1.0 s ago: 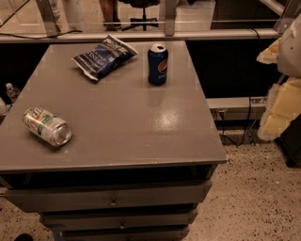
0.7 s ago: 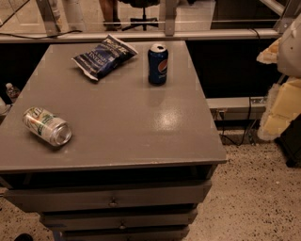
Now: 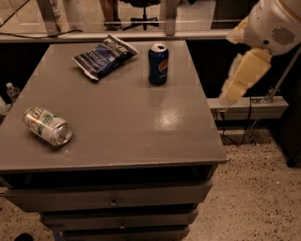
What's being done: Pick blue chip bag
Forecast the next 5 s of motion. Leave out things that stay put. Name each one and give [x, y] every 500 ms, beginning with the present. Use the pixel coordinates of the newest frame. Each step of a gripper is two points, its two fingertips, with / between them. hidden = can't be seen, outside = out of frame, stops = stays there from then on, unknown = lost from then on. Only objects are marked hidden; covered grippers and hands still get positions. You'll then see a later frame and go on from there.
blue chip bag: [105, 57] [105, 57] [105, 57] [105, 57] [105, 57] [105, 57] [105, 57] [105, 57] [104, 57] [102, 56] [99, 54]
robot gripper: [225, 103]/[228, 38] [176, 64]/[182, 9] [159, 51]/[166, 0] [149, 53]/[159, 0] [129, 48]/[143, 1] [111, 47]/[126, 6] [96, 56]/[111, 20] [93, 68]/[107, 35] [93, 76]/[105, 46] [95, 71]/[103, 51] [96, 59]/[101, 44]

